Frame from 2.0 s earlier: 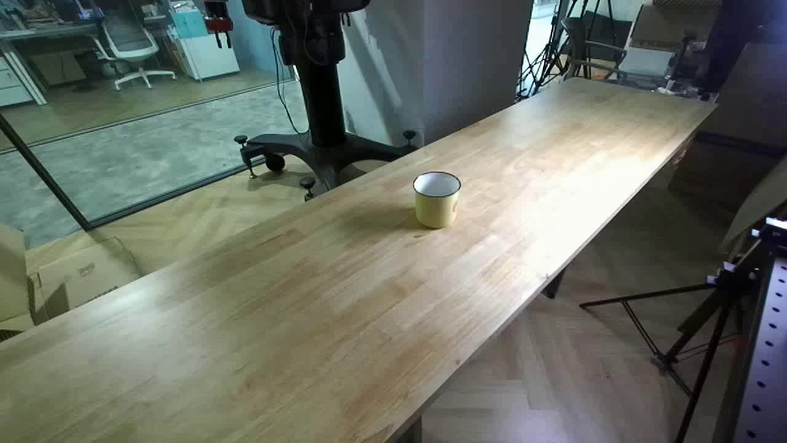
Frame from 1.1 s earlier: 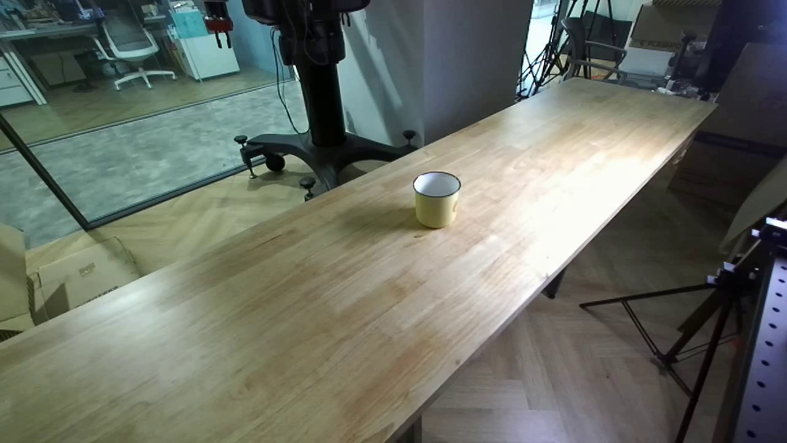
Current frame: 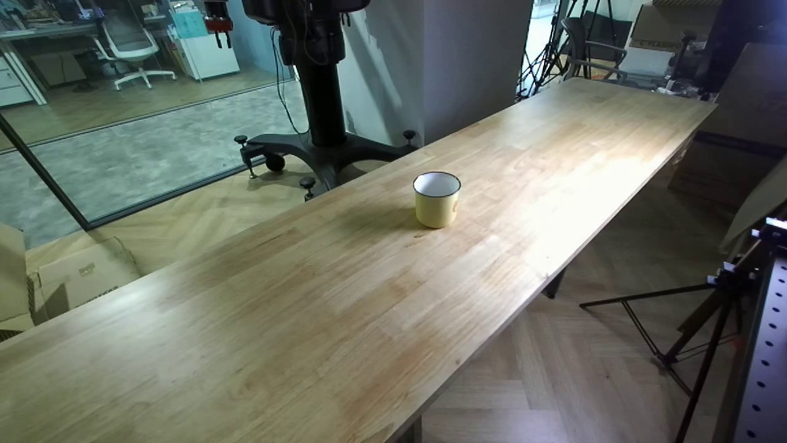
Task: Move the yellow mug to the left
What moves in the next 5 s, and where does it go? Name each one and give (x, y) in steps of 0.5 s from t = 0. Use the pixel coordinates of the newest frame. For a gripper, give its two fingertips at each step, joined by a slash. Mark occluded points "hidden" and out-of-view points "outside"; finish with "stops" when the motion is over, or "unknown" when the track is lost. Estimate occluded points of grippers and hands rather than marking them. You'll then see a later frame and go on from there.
gripper: outside outside outside outside outside outside outside (531, 65)/(492, 80) (526, 74)/(488, 91) (502, 136)/(471, 156) (485, 163)/(457, 185)

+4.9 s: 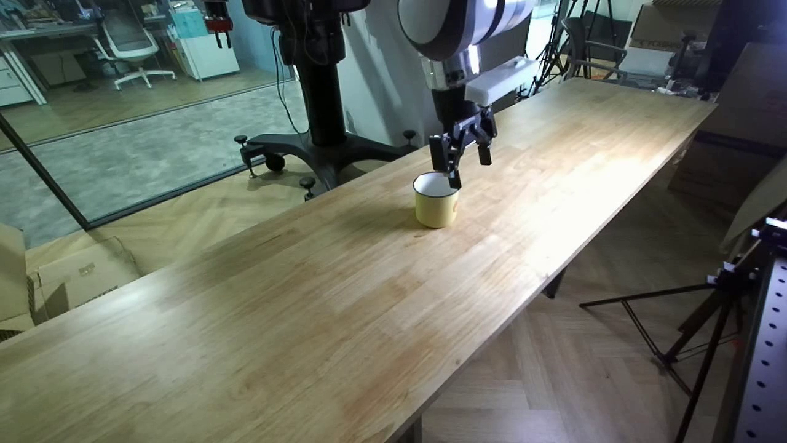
yellow mug: (437, 199) (437, 199) (437, 199) (436, 199) (430, 201) (414, 209) (389, 211) (382, 211) (381, 212) (381, 214) (374, 219)
gripper: (485, 164)/(457, 186) (454, 165)/(428, 187) (425, 193)/(397, 213) (420, 197)/(404, 208) (423, 204)/(419, 207) (407, 216)/(403, 219) (374, 221)/(371, 224) (368, 221)/(365, 224) (369, 224)/(363, 228) (372, 233)/(352, 251) (358, 222)/(331, 249)

